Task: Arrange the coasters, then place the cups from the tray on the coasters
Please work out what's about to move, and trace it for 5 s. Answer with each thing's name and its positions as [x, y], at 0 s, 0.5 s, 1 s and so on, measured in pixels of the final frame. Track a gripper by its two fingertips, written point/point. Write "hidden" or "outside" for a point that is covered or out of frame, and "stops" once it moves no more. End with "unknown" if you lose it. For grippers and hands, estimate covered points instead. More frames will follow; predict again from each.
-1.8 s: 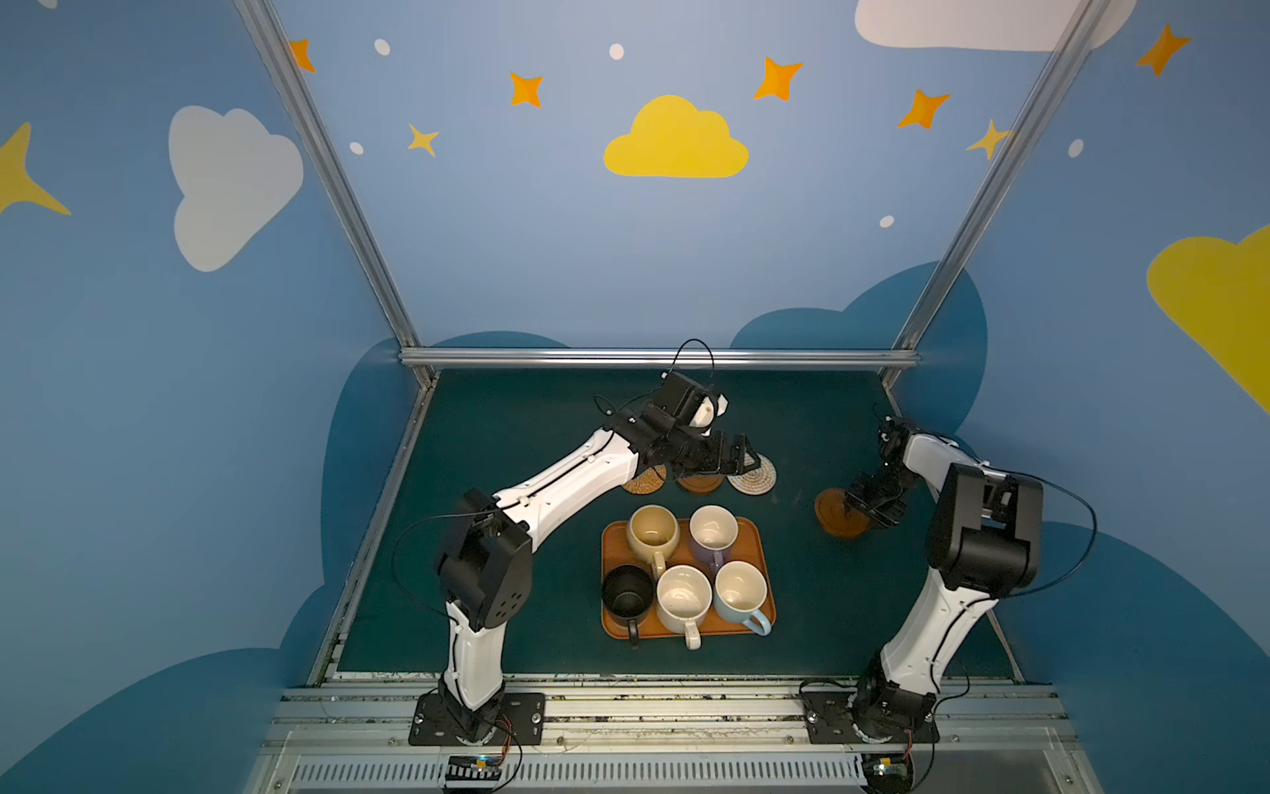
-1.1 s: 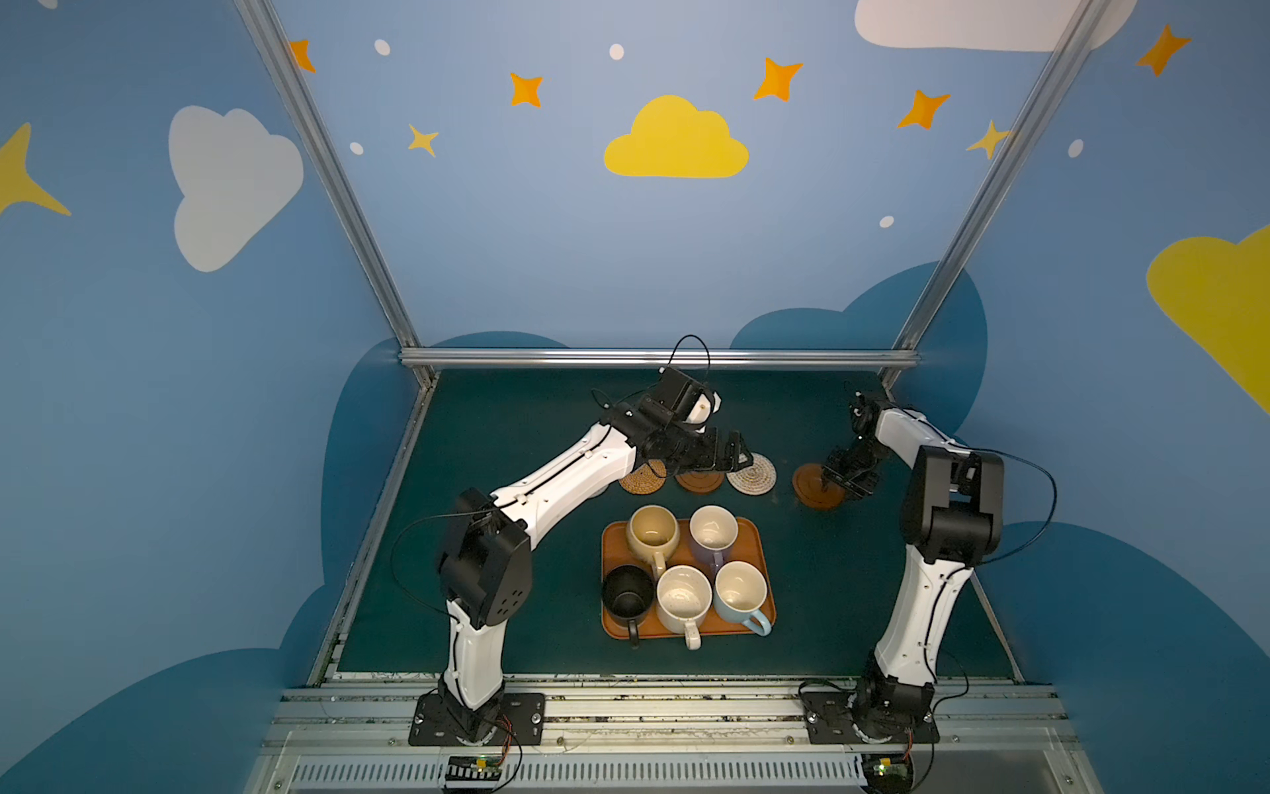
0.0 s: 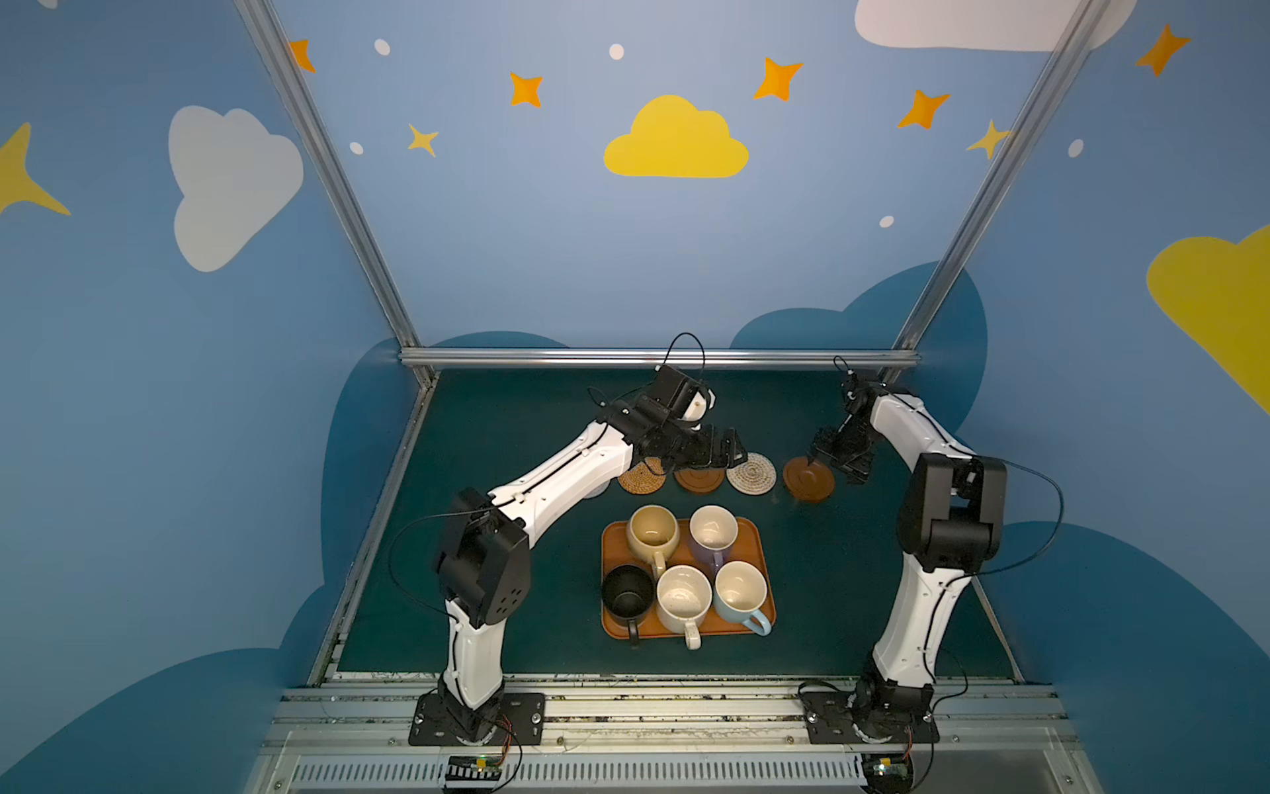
beige mug: [653, 536] [653, 536] [653, 536] [653, 536] [653, 536] [653, 536] [653, 536] [653, 536] [653, 536] [645, 515] [633, 484]
robot's left gripper: [700, 461]/[745, 457] [672, 458]/[718, 456] [640, 514]/[687, 510] [626, 538]/[675, 537] [636, 548]/[674, 548] [638, 558]/[668, 559] [641, 562]/[665, 564] [646, 566]/[662, 567] [649, 564]/[658, 564] [646, 548]/[655, 549] [640, 528]/[649, 528]
robot's right gripper: [811, 464]/[843, 482] [800, 433]/[840, 451] [757, 469]/[796, 482] [725, 485]/[757, 496] [713, 504]/[750, 513] [713, 510]/[749, 519] [714, 520]/[750, 529] [713, 521]/[748, 530] [712, 524]/[748, 532] [704, 520]/[738, 523] [687, 514]/[721, 511]

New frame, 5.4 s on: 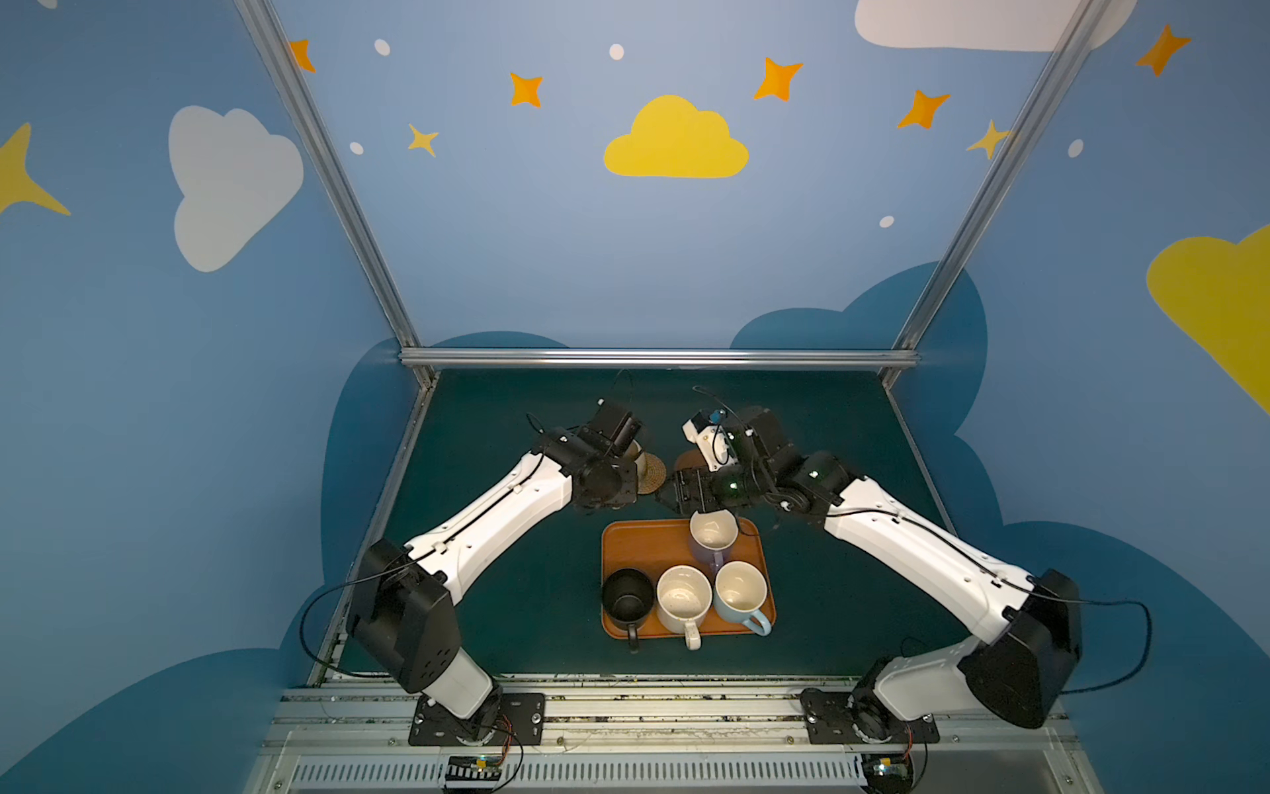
beige mug: [623, 457] [608, 454] [592, 451] [587, 456] [587, 461] [585, 465] [583, 466] [583, 466] hidden hidden hidden
robot's left gripper: [615, 494]/[624, 493] [589, 480]/[597, 479] [580, 479]/[588, 479] [579, 483]/[587, 483] [579, 487]/[587, 487] [581, 490]/[589, 489] [572, 493]/[591, 492] [555, 474]/[603, 466] [600, 500]/[642, 489] [629, 507]/[672, 500] [636, 514]/[679, 507]
robot's right gripper: [656, 495]/[691, 490] [630, 469]/[666, 464] [618, 458]/[653, 454] [616, 459]/[651, 456] [616, 459]/[650, 457] [614, 461]/[649, 459] [615, 462]/[649, 461] [636, 470]/[674, 466] [674, 500]/[714, 493] [702, 535]/[746, 530] [708, 560]/[744, 555]

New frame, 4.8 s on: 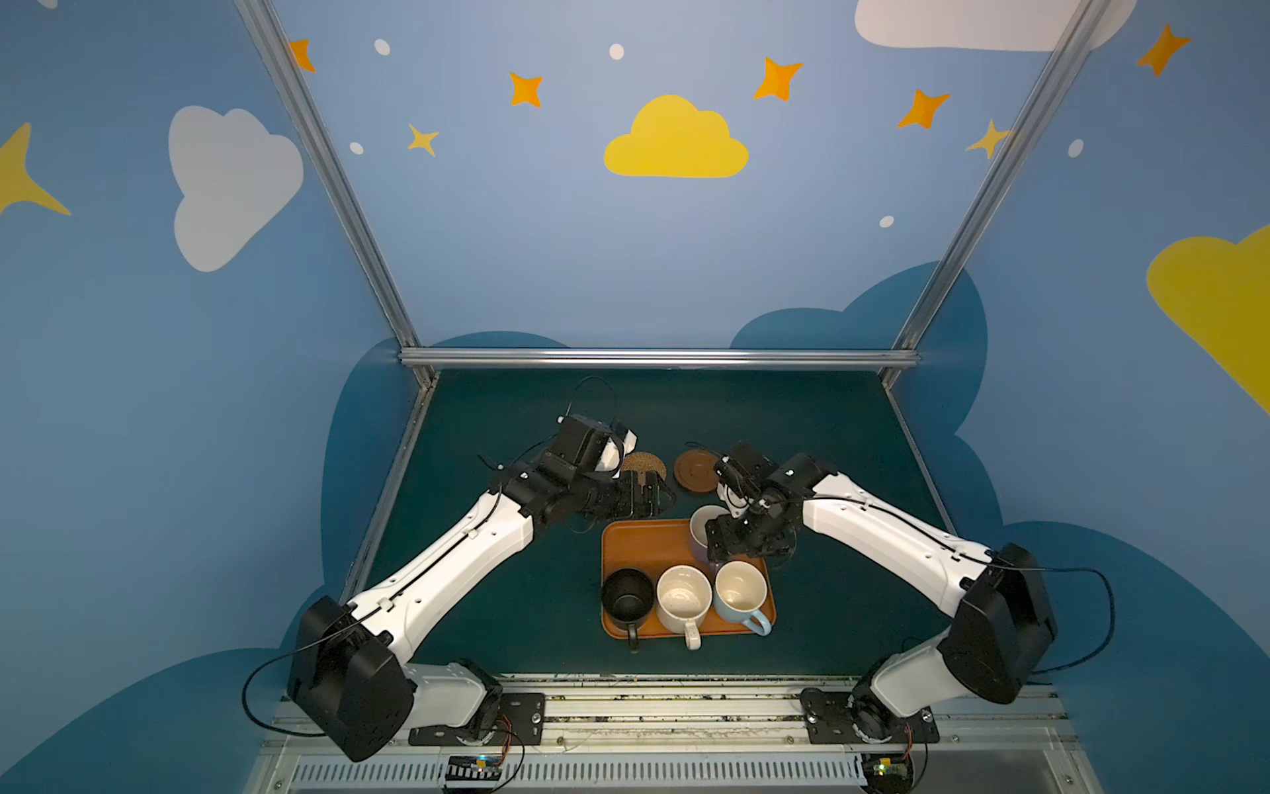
lavender mug with white interior: [712, 534] [712, 534] [712, 533] [711, 529] [709, 526] [707, 523] [699, 498] [689, 468] [669, 440] [652, 436] [646, 445]
robot's left gripper: [633, 507]/[676, 501] [637, 523]/[679, 513] [639, 524]/[682, 514] [640, 525]/[683, 516] [640, 524]/[683, 516] [640, 524]/[683, 515] [639, 513]/[680, 500] [618, 481]/[651, 457] [602, 465]/[632, 438] [583, 466]/[613, 437] [580, 467]/[610, 440]
robot's right gripper: [710, 558]/[750, 554] [710, 560]/[737, 556] [714, 560]/[730, 557] [715, 556]/[724, 555] [714, 554]/[721, 553] [714, 550]/[721, 548] [707, 527]/[714, 526] [694, 493]/[701, 493] [668, 466]/[675, 466] [648, 454]/[654, 454] [641, 462]/[647, 463]

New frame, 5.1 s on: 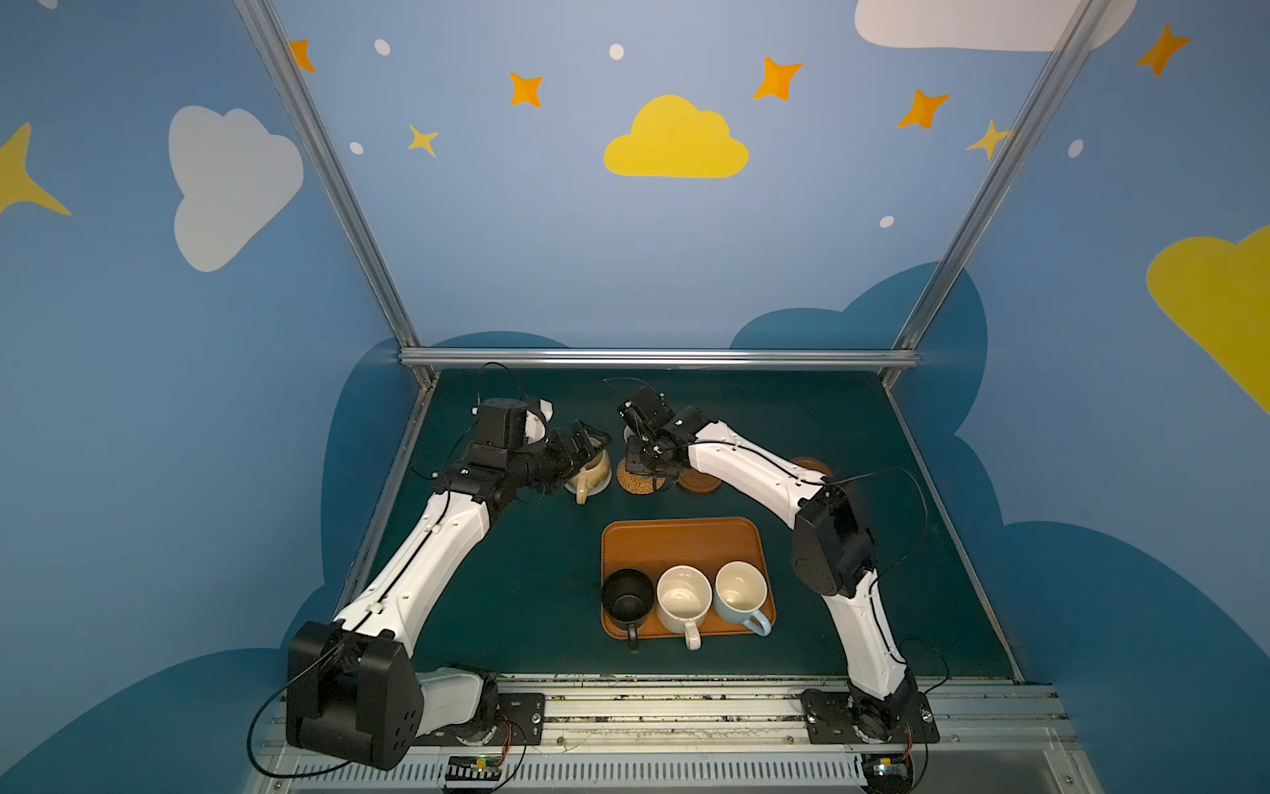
robot's left gripper: [580, 468]/[610, 440] [580, 476]/[610, 448] [580, 476]/[610, 448] [578, 473]/[608, 446] [578, 495]/[614, 471] [590, 543]/[639, 531] [598, 593]/[653, 596] [594, 619]/[650, 625] [607, 628]/[647, 633] [616, 636]/[635, 639] [618, 620]/[634, 624]
robot's right gripper: [640, 463]/[647, 464] [637, 469]/[643, 470] [636, 476]/[642, 477] [624, 480]/[654, 487] [629, 472]/[670, 476] [661, 482]/[705, 482] [690, 510]/[733, 503] [683, 526]/[723, 517] [687, 556]/[724, 544] stops

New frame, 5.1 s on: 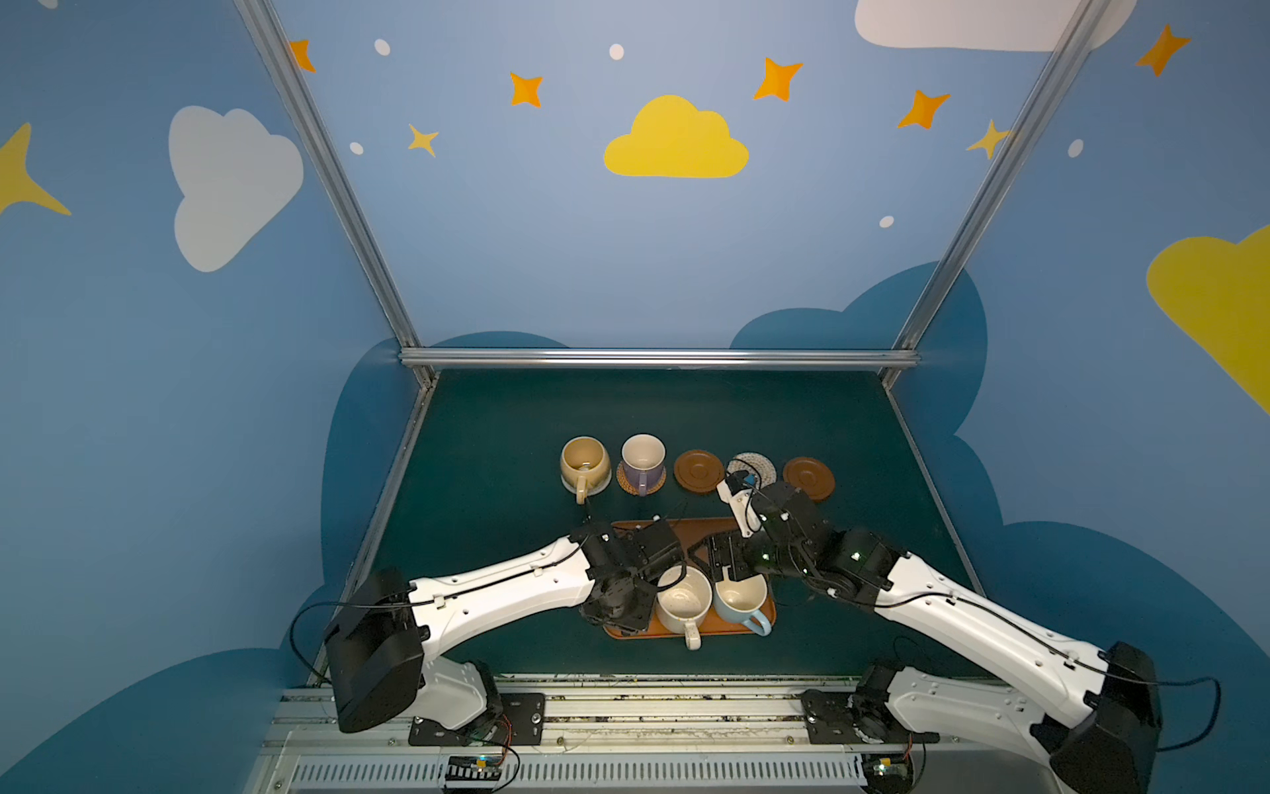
black mug: hidden hidden hidden hidden hidden hidden hidden hidden [635, 573] [635, 566] [653, 523]
robot's left gripper: [618, 619]/[634, 623] [619, 615]/[627, 617] [613, 604]/[620, 606] [616, 605]/[623, 607] [618, 609]/[626, 611] [612, 607]/[632, 613] [608, 605]/[626, 613] [613, 593]/[631, 602] [615, 595]/[629, 603] [617, 593]/[624, 597] [618, 565]/[625, 569]

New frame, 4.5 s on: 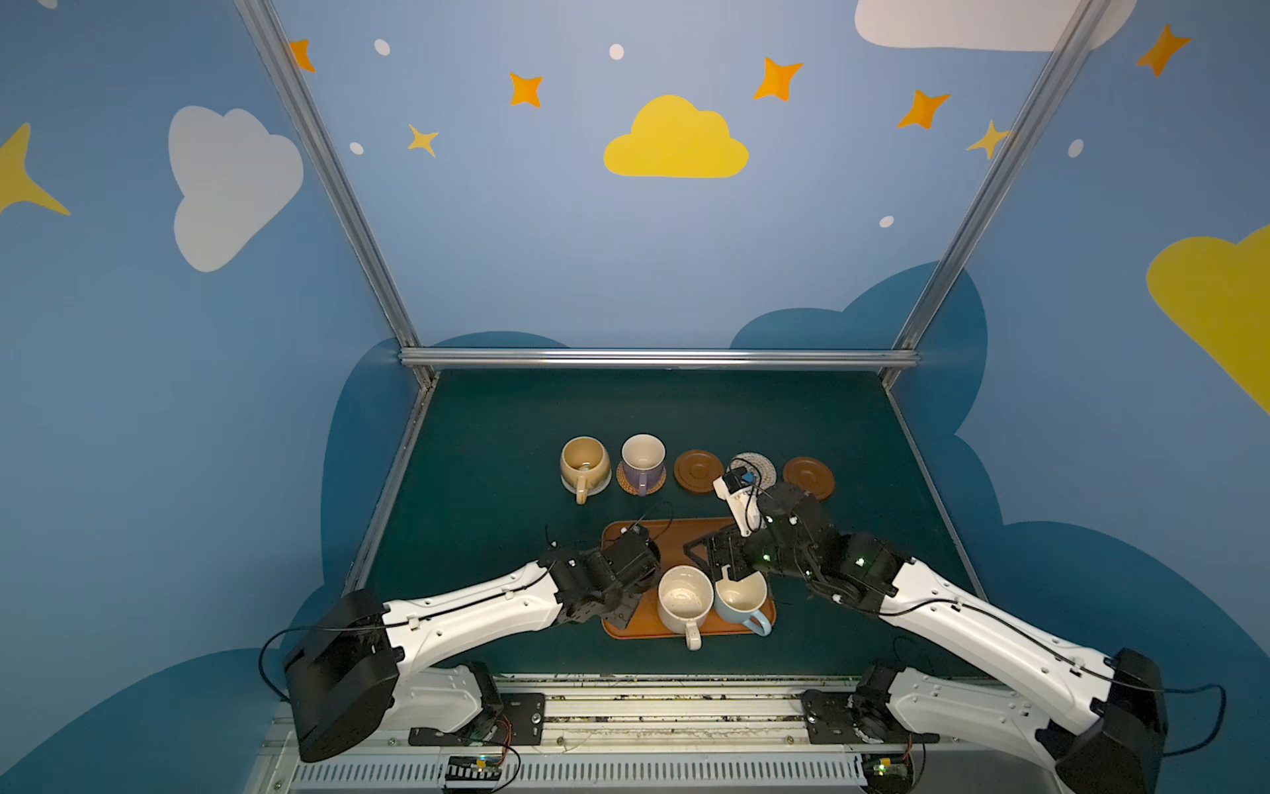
black mug: [635, 566] [654, 520] [673, 475] [701, 437] [715, 428] [716, 434] [710, 444] [706, 452] [703, 459] stops
robot's left gripper: [616, 593]/[623, 597] [618, 562]/[626, 565] [649, 504]/[657, 506] [692, 476]/[700, 477] [705, 455]/[712, 455] [701, 464]/[707, 465] [701, 473]/[707, 473] [698, 477]/[704, 478] [700, 476]/[707, 477] [691, 484]/[708, 485] [685, 473]/[718, 473]
robot's right gripper: [685, 549]/[718, 535] [687, 544]/[722, 530] [705, 497]/[747, 489] [743, 469]/[788, 474] [758, 462]/[800, 470] [761, 470]/[803, 478] [758, 475]/[798, 482] [759, 477]/[799, 484] [760, 477]/[800, 483] [761, 476]/[801, 483] [755, 492]/[795, 495]

